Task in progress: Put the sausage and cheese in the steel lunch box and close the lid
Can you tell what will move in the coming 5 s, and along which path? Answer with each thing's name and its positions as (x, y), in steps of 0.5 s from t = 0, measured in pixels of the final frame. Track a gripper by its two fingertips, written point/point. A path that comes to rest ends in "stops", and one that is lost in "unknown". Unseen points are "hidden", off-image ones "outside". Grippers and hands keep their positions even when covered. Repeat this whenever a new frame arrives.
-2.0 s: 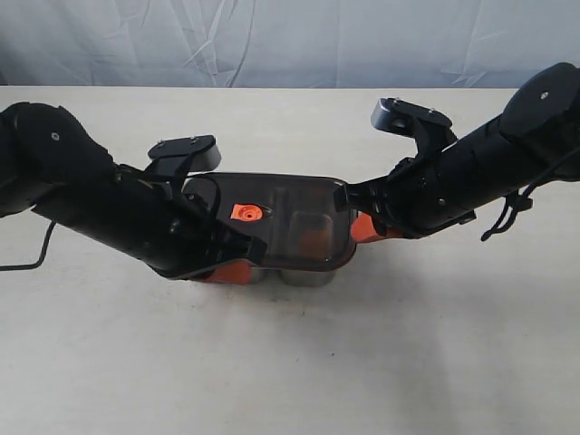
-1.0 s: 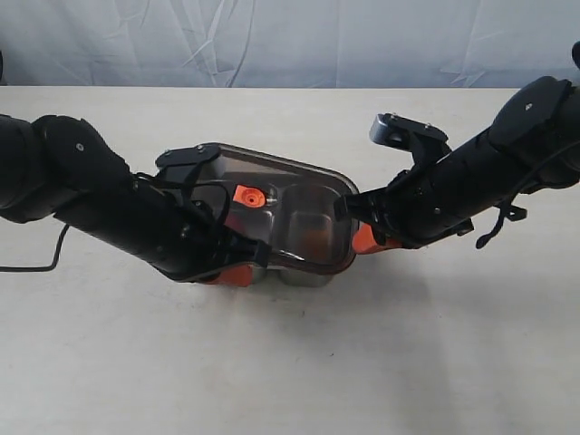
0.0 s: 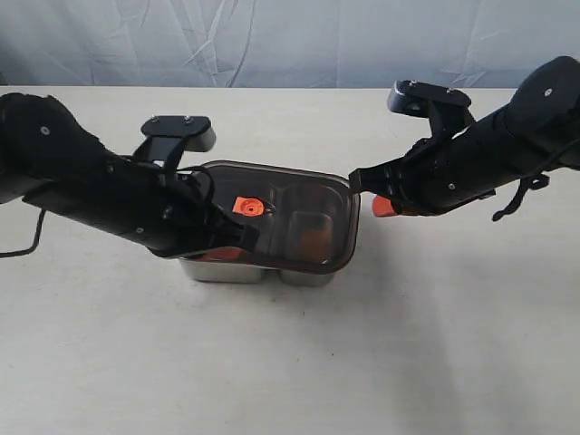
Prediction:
dark translucent lid with orange valve: (266, 216) (265, 216) (263, 216) (260, 216) (260, 215) (260, 214) (260, 214) (260, 214) (260, 214) (260, 214) (254, 215)
robot's left gripper: (239, 249)/(239, 249) (148, 185)/(149, 185) (143, 186)/(144, 186) (143, 186)/(144, 186) (142, 187)/(143, 187) (147, 211)/(148, 211) stops
robot's right gripper: (378, 208)/(378, 208) (380, 196)/(380, 196) (373, 201)/(373, 201) (361, 207)/(361, 207) (355, 186)/(355, 186) (356, 187)/(356, 187) (366, 187)/(366, 187) (366, 184)/(366, 184) (365, 186)/(365, 186) (362, 199)/(362, 199) (352, 199)/(352, 199)

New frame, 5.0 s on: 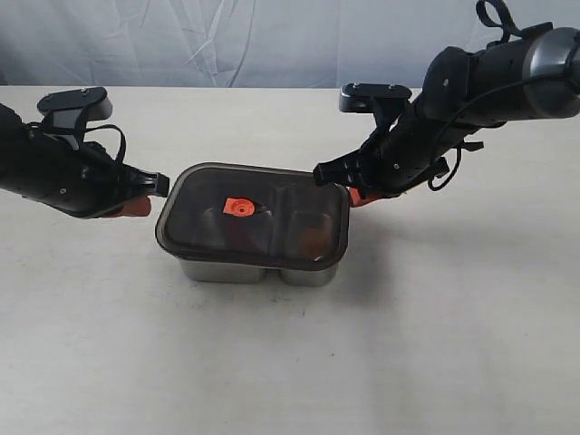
dark translucent lid with orange valve: (254, 215) (267, 215) (265, 215) (264, 216) (263, 217) stops
robot's left gripper: (150, 209)/(150, 209) (170, 234)/(170, 234) (169, 230)/(169, 230) (160, 198)/(160, 198) (150, 195)/(151, 195) (144, 197)/(145, 197) (145, 198)/(146, 198) (159, 213)/(159, 214) (167, 211)/(167, 211) (186, 231)/(187, 231) (188, 243)/(188, 243)
robot's right gripper: (352, 199)/(352, 199) (356, 177)/(356, 177) (358, 182)/(358, 182) (355, 195)/(355, 195) (364, 190)/(364, 190) (356, 211)/(356, 211) (349, 207)/(349, 207) (346, 210)/(346, 210) (338, 176)/(338, 176) (334, 168)/(334, 168) (323, 177)/(323, 177)

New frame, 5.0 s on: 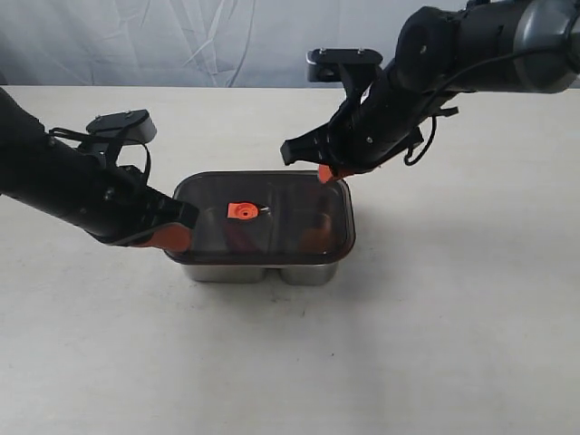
robot's left gripper: (188, 243)/(188, 243) (190, 244)/(191, 244) (188, 230)/(189, 230) (178, 224)/(178, 225) (153, 261)/(154, 261) (162, 272)/(162, 272) (162, 268)/(162, 268) (141, 210)/(141, 210) (173, 202)/(173, 202) (181, 216)/(182, 216) (186, 226)/(186, 226)
robot's right gripper: (323, 177)/(323, 177) (320, 189)/(320, 189) (316, 195)/(316, 195) (316, 197)/(316, 197) (316, 195)/(316, 195) (316, 198)/(316, 198) (316, 195)/(316, 195) (321, 175)/(321, 175) (322, 183)/(322, 183) (323, 204)/(323, 204) (321, 206)/(321, 206)

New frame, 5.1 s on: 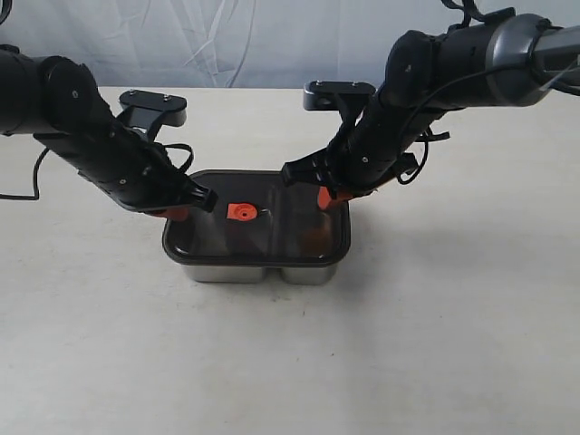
robot's left gripper: (186, 227)/(187, 227) (186, 220)/(186, 221) (123, 78)/(124, 78) outside (8, 206)/(9, 206) (7, 206)/(7, 206) (7, 206)/(7, 206) (7, 206)/(7, 206) (7, 206)/(7, 206) (7, 206)/(7, 206) outside
robot's right gripper: (321, 206)/(321, 206) (322, 208)/(322, 208) (361, 110)/(361, 110) (472, 206)/(472, 206) (472, 245)/(472, 245) outside outside outside stops

